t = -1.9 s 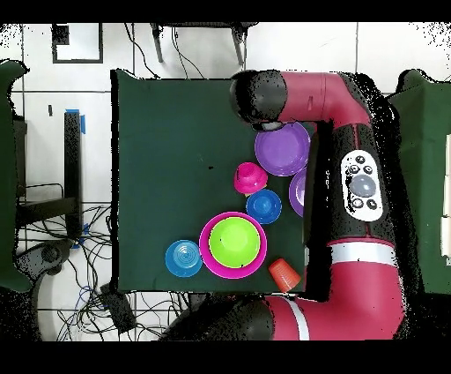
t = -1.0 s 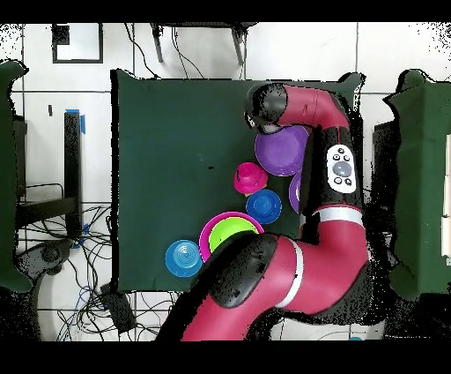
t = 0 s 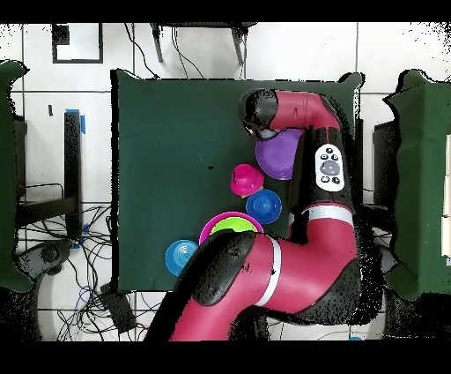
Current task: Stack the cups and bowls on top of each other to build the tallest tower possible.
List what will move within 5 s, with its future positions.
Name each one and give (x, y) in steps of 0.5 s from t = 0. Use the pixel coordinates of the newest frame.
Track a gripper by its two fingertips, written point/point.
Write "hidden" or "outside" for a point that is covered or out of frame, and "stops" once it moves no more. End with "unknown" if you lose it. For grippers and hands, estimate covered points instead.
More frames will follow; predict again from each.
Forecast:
gripper: (255, 130)/(267, 125) (258, 125)/(271, 120) (262, 122)/(275, 117) (261, 131)/(275, 129) (261, 135)/(274, 135) (260, 140)/(274, 140) stops

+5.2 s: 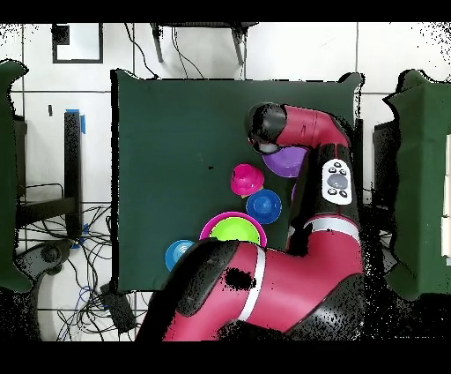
purple bowl: (289, 150) (290, 150) (291, 147) (292, 145) (294, 132) (298, 120) (305, 127) (308, 154) (314, 179) (326, 187) (332, 190)
purple bowl: (321, 198) hidden (321, 198) (321, 198) (321, 198) (321, 198) (321, 198) (324, 210) (327, 224) stops
gripper: (260, 140)/(273, 140) (258, 143)/(270, 144) (263, 139)/(266, 139) (264, 141)/(266, 141) (266, 144)/(266, 144) (272, 132)/(272, 132) (281, 135)/(281, 135) (281, 175)/(281, 175) (288, 200)/(288, 200) (302, 197)/(302, 197) (304, 199)/(304, 199)

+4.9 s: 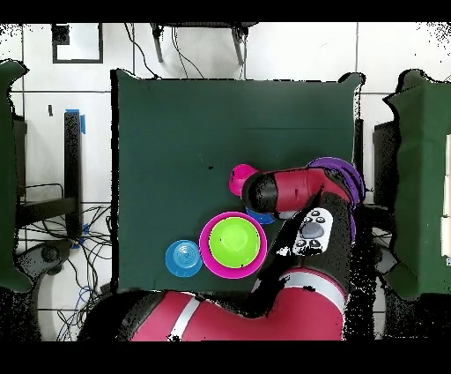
purple bowl: (332, 189) (330, 195) (327, 209) (326, 220) (328, 222) (328, 222) (329, 219) (328, 219) (326, 218) (320, 215) (319, 209)
purple bowl: (328, 226) (328, 226) (328, 226) (328, 226) hidden hidden hidden (327, 224) (325, 223) (321, 221) hidden
gripper: (304, 198)/(304, 198) (303, 205)/(303, 205) (302, 218)/(302, 218) (296, 228)/(308, 225) (298, 229)/(311, 226) (299, 227)/(312, 225) (294, 222)/(307, 219) (294, 222)/(300, 221) (296, 219)/(296, 219) (294, 208)/(295, 208) (288, 204)/(300, 200)

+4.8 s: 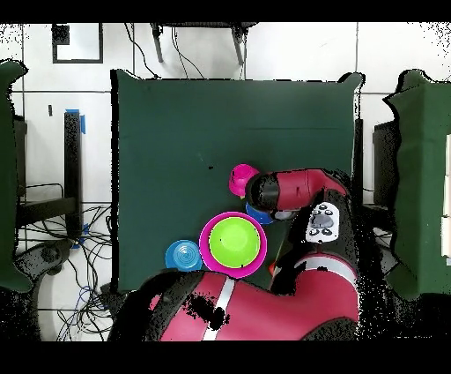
purple bowl: (319, 209) (319, 208) (323, 208) (323, 214) (321, 221) (321, 221) (325, 221) (329, 221) (331, 221) (332, 223) (332, 227)
purple bowl: hidden hidden hidden hidden (321, 223) (321, 223) (325, 222) (328, 222) hidden (332, 226) (332, 228)
gripper: (292, 205)/(296, 205) (288, 203)/(300, 200) (289, 206)/(302, 202) (292, 206)/(305, 203) (291, 209)/(303, 206) (288, 208)/(300, 205) (286, 212)/(298, 209) (288, 217)/(300, 214) (297, 222)/(310, 219) (299, 220)/(313, 218) (300, 228)/(313, 226)

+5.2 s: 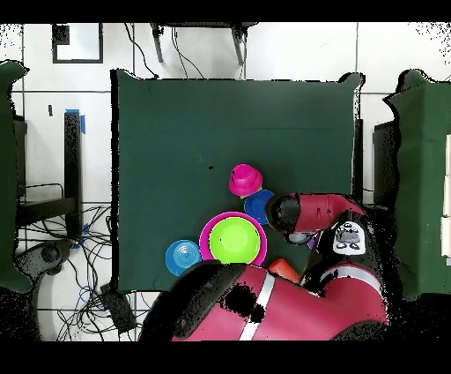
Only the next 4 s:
purple bowl: (333, 228) (331, 227) (332, 227) (330, 223) (318, 198) (306, 154) (297, 111) (283, 119) (280, 164)
purple bowl: (333, 229) (331, 228) (332, 227) (330, 223) (318, 199) (306, 154) (297, 112) (283, 119) (280, 164)
gripper: (297, 233)/(310, 231) (294, 236)/(304, 234) (304, 232)/(304, 232) (303, 232)/(304, 232) (297, 218)/(298, 218) (281, 177)/(281, 177) (271, 137)/(272, 136) (258, 140)/(258, 140) (255, 183)/(256, 183)

